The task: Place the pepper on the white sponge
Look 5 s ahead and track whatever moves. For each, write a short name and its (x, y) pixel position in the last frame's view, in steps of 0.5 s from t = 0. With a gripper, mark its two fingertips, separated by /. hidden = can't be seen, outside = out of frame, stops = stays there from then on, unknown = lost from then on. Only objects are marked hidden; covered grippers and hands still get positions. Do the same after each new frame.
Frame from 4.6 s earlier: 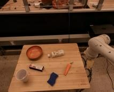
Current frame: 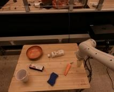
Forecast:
robot's right gripper: (78, 65)/(75, 54) (77, 66)/(74, 54) (76, 67)/(73, 55) (75, 67)/(71, 56) (74, 68)/(70, 56) (73, 68)/(70, 57) (73, 68)/(69, 57) (72, 69)/(69, 58) (72, 69)/(69, 58) stops

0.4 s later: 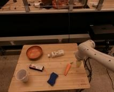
robot's right gripper: (77, 66)/(74, 54) (76, 66)/(73, 55) (75, 67)/(72, 56) (74, 68)/(71, 56) (74, 68)/(70, 57) (73, 68)/(69, 57) (73, 69)/(69, 58) (72, 69)/(69, 58) (72, 69)/(69, 59) stops

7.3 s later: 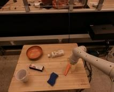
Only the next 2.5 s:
robot's right gripper: (71, 69)/(67, 59) (71, 69)/(67, 59) (71, 70)/(66, 60) (71, 70)/(64, 61) (68, 68)/(66, 65) (68, 68)/(66, 65)

